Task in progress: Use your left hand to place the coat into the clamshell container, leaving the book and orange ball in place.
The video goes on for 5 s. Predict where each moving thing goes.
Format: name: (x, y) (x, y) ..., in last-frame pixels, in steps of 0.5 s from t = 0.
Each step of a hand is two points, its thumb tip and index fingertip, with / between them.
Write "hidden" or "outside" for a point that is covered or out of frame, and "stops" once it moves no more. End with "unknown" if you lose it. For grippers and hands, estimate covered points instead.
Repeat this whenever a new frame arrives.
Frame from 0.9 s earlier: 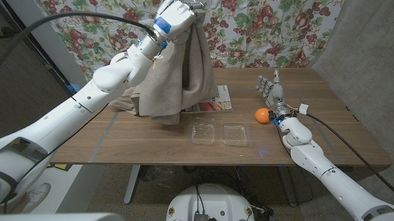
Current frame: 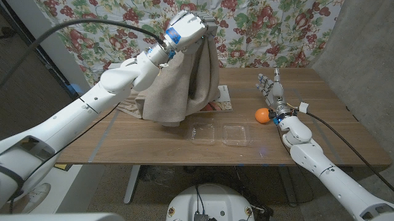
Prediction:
beige coat: (176, 84) (179, 91) (183, 99) (185, 105) (184, 107) stops
left robot hand: (207, 34)/(212, 26) (216, 49)/(221, 42) (224, 64)/(229, 59) (230, 80)/(235, 74) (233, 90)/(237, 85) (235, 100)/(240, 95) (238, 105)/(243, 99) (239, 107)/(245, 99) (237, 97)/(246, 89) (236, 87)/(246, 78) (233, 77)/(243, 66)

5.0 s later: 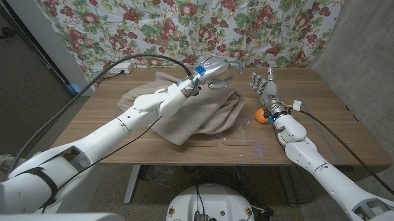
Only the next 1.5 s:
left robot hand: (233, 77)/(243, 66) (224, 74)/(230, 60) (213, 72)/(216, 54) (203, 71)/(200, 53)

